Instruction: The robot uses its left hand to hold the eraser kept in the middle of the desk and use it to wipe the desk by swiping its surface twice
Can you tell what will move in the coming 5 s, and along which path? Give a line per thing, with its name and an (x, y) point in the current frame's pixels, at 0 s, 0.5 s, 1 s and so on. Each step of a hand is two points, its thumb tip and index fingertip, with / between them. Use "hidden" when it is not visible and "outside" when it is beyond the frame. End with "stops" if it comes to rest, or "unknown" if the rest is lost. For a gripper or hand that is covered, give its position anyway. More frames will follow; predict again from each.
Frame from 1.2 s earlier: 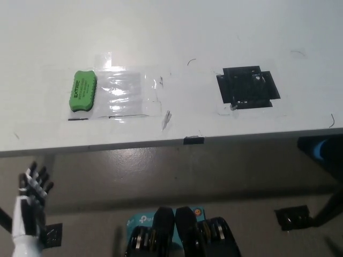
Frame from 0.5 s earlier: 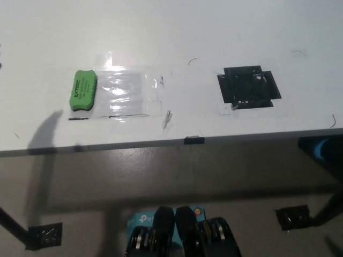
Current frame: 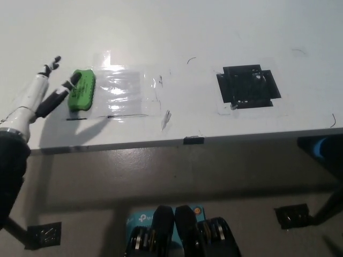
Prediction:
green eraser: (83, 90) (83, 90) (83, 90) (83, 90) (83, 90) (82, 90) (81, 92) (83, 93) (86, 93) (126, 94) (176, 96)
left robot hand: (79, 74)/(59, 57) (100, 91)/(75, 63) (102, 95)/(80, 54) (101, 89)/(79, 48) (120, 108)/(98, 73) (125, 116)/(104, 81) (123, 120)/(101, 87) (129, 113)/(103, 84) (132, 113)/(105, 84) (171, 119)/(146, 87) (220, 126)/(196, 91)

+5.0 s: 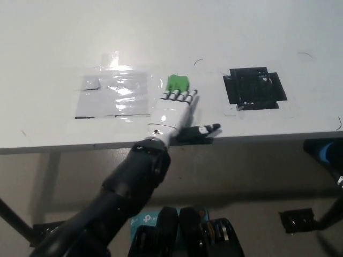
green eraser: (176, 96) (214, 102) (221, 105) (200, 100) (154, 95) (107, 96) (67, 99) (64, 100) (68, 99) (63, 100) (67, 100)
left robot hand: (220, 126)/(196, 91) (256, 145)/(241, 108) (264, 148)/(244, 108) (244, 135)/(221, 99) (197, 119)/(173, 88) (151, 117)/(126, 88) (115, 118)/(86, 90) (111, 111)/(81, 83) (103, 76)/(73, 49) (99, 47)/(67, 29) (93, 153)/(70, 116)

